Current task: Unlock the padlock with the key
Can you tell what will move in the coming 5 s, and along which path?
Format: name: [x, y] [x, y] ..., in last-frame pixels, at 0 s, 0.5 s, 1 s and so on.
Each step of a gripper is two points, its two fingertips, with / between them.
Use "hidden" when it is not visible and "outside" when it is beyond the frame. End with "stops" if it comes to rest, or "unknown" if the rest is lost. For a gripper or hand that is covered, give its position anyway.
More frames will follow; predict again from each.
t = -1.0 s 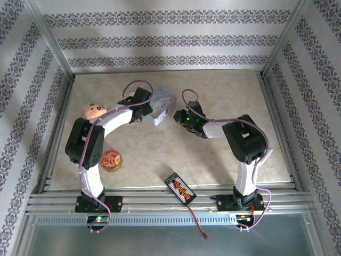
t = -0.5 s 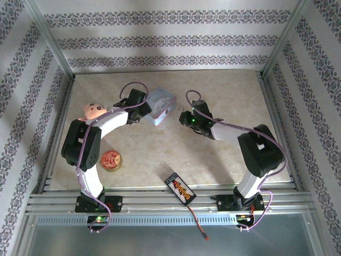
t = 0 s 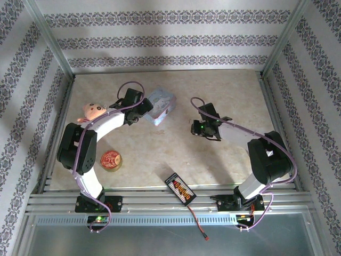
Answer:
light blue tin box: [160, 106] [160, 106] [160, 106] [160, 106] [160, 106] [159, 107] [163, 108] [167, 111] stops
small black padlock with key: [196, 127] [202, 132] stops
robot's left gripper: [134, 117]/[148, 107] [133, 118]/[147, 108] [134, 118]/[148, 107] [139, 120]/[150, 110] [139, 119]/[148, 112] [143, 115]/[149, 109] [145, 109]/[150, 106] [151, 110]/[155, 107] [142, 115]/[154, 104] [114, 113]/[128, 102] [90, 123]/[108, 115]
robot's right gripper: [194, 130]/[196, 131] [201, 135]/[204, 135] [199, 134]/[208, 135] [187, 106]/[199, 107] [171, 90]/[179, 90] [168, 96]/[173, 97] [177, 104]/[180, 104] [182, 114]/[186, 115] [188, 111]/[197, 113] [212, 116]/[228, 120] [228, 121]/[247, 127]

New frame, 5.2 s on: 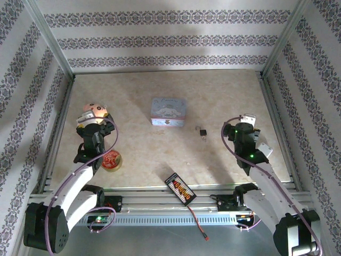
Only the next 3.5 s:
robot's left gripper: [86, 123]/[105, 115] [87, 122]/[107, 118] [94, 119]/[113, 118] [104, 123]/[122, 124] [105, 117]/[123, 119] stops
robot's right gripper: [229, 124]/[249, 128] [230, 127]/[251, 130] [233, 124]/[253, 127] [236, 125]/[256, 129] [233, 123]/[252, 127] [229, 119]/[247, 122] [219, 114]/[236, 113] [223, 115]/[241, 117]

